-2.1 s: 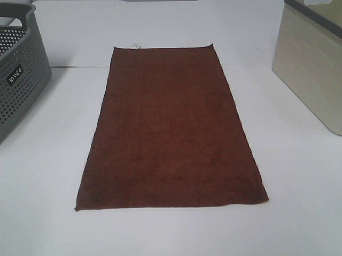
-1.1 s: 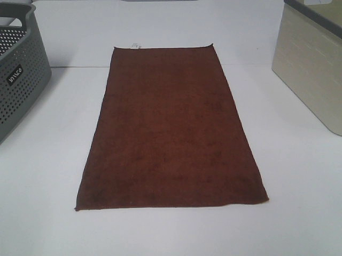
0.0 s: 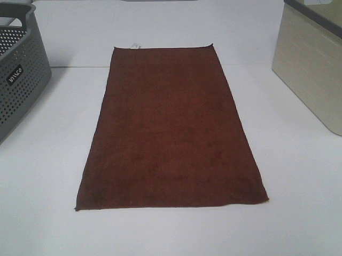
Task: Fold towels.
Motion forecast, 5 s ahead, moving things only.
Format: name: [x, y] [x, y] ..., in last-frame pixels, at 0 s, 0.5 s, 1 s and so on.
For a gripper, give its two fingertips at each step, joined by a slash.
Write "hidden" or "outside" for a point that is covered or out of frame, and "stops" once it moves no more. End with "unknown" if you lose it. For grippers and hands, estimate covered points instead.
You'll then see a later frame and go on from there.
left gripper: outside outside outside outside outside outside [73, 156]/[42, 176] [87, 165]/[59, 184] [110, 168]/[89, 182] [110, 174]/[103, 180] [98, 173]/[97, 177]
right gripper: outside outside outside outside outside [307, 164]/[327, 174] [258, 170]/[295, 179] [241, 175]/[274, 186] [233, 172]/[260, 182] [237, 176]/[246, 182] [242, 170]/[244, 173]

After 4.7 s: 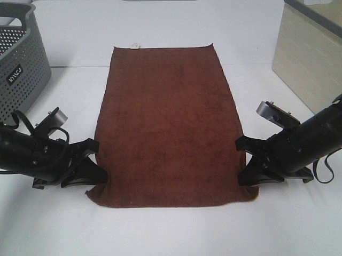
brown towel: [169, 134] [167, 139] [166, 158] [168, 157] [167, 122] [169, 106] [169, 99] stops
left gripper: [107, 176]/[105, 180] [92, 182]/[90, 187] [75, 210]/[73, 216] [70, 203]/[68, 209] [86, 124]/[83, 128] [103, 75]/[101, 77] [112, 59]/[109, 61] [118, 59]/[104, 64] [120, 69]/[95, 75] [114, 82]/[86, 92] [112, 91]/[84, 103]
right gripper: [239, 179]/[241, 183] [245, 178]/[247, 182] [257, 206]/[259, 211] [260, 196]/[263, 201] [243, 106]/[246, 110] [230, 67]/[232, 70] [221, 58]/[223, 61] [213, 64]/[227, 67] [214, 67]/[238, 71] [224, 74]/[251, 81] [227, 84]/[254, 92]

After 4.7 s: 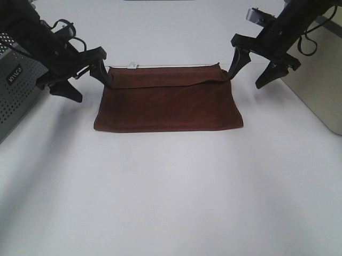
brown towel: [168, 101] [168, 101] [168, 101] [168, 101] [164, 104] [160, 115] [157, 114] [156, 102] [156, 102] [156, 102] [146, 100]
left gripper: [111, 87]/[81, 100] [114, 95]/[87, 106] [117, 103]/[92, 113] [117, 111]/[97, 119] [106, 121]/[96, 125] [91, 133]/[88, 134] [84, 116]/[81, 118] [89, 93]/[81, 96] [97, 92]/[80, 98] [104, 92]/[78, 101] [98, 83]/[75, 90]
right gripper: [229, 78]/[257, 86] [226, 90]/[252, 98] [223, 101]/[246, 109] [222, 111]/[241, 119] [227, 116]/[235, 120] [231, 134]/[234, 136] [228, 121]/[231, 123] [222, 93]/[230, 96] [216, 94]/[234, 98] [210, 94]/[238, 101] [208, 94]/[240, 101]

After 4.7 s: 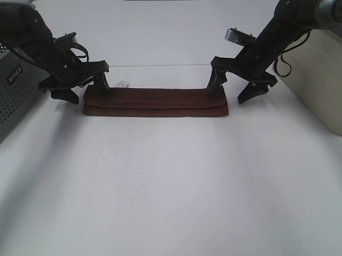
brown towel: [156, 102] [141, 99] [127, 96] [128, 94] [147, 97] [151, 100] stops
left gripper: [107, 92]/[77, 101] [93, 79]/[74, 85] [79, 66]/[71, 69] [93, 56]/[89, 58] [148, 64]/[144, 66] [179, 61]/[149, 77] [150, 28]/[115, 42] [123, 28]/[89, 43] [123, 30]/[90, 45] [113, 27]/[77, 38] [103, 24]/[63, 31]
right gripper: [208, 94]/[239, 101] [208, 94]/[240, 102] [208, 94]/[240, 102] [208, 96]/[240, 104] [208, 88]/[241, 97] [208, 88]/[241, 98] [173, 54]/[201, 76] [131, 50]/[151, 80] [154, 73]/[173, 97] [177, 59]/[203, 78] [200, 45]/[233, 59]

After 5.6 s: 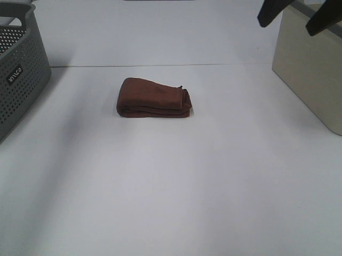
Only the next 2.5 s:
right gripper: [261, 24]/[309, 33] [341, 61]/[341, 72] outside outside outside outside

